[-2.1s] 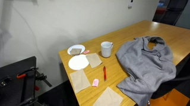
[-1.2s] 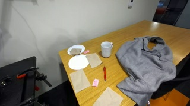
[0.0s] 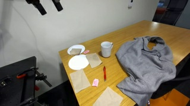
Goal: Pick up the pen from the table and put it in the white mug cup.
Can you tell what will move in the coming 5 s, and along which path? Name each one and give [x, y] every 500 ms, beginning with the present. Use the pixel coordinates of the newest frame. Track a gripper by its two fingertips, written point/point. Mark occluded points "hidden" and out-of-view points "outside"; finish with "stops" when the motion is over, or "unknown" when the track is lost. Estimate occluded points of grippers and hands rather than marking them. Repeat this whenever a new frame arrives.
gripper: [61, 10]/[46, 13] [80, 21]/[62, 25] [88, 26]/[70, 29] [88, 27]/[70, 30] [93, 33]/[76, 34] [99, 42]/[83, 43] [104, 52]/[89, 52] [109, 60]/[95, 59] [111, 64]/[97, 64] [109, 68]/[96, 69] [109, 70]/[97, 69]

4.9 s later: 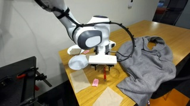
red pen: [105, 74] [105, 74] [105, 74] [106, 73] [109, 70] [113, 59] [112, 46] [107, 37] [103, 27] [103, 27] [104, 28]
gripper: [109, 70]/[96, 69] [109, 69]/[97, 69] [108, 70]/[100, 70] [106, 71]/[104, 71] [110, 69]/[108, 69] [115, 57]/[113, 57] [115, 43]/[112, 43] [110, 31]/[108, 31] [106, 25]/[104, 25] [106, 25]/[104, 25] [107, 26]/[105, 26]

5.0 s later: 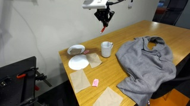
red pen: [104, 28] [104, 27] [103, 25] [101, 26] [99, 27] [98, 28] [99, 30] [101, 31] [103, 34] [104, 37] [105, 41]
gripper: [107, 26]/[105, 26] [106, 24]/[104, 24] [105, 22]/[103, 22] [102, 23]/[100, 23] [98, 24]/[97, 24] [98, 25]/[97, 25] [99, 27]/[97, 27] [102, 28]/[101, 28] [104, 31]/[102, 31] [105, 34]/[103, 34] [105, 37]/[103, 37]

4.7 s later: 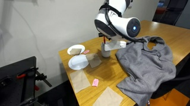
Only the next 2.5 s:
red pen: [104, 39] [105, 43] [105, 46] [105, 49] stops
gripper: [105, 35]/[103, 36] [105, 39]/[103, 39] [109, 42]/[103, 42] [112, 41]/[102, 42] [115, 34]/[105, 36] [118, 24]/[106, 26]

